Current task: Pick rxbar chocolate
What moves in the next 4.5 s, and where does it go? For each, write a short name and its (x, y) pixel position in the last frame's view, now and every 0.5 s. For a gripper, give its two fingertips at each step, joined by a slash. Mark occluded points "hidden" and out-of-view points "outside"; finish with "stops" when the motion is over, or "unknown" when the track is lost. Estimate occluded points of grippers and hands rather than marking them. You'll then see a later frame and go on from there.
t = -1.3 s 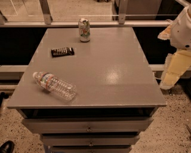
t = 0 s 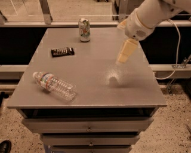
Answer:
robot gripper: (119, 63)/(118, 27) (104, 57)/(105, 25) (92, 53)/(94, 25) (78, 53)/(82, 29) (70, 55)/(75, 32) (64, 58)/(69, 35) (59, 61)/(64, 39) (58, 58)/(60, 46) (59, 55)/(60, 47) (60, 53)/(61, 46)

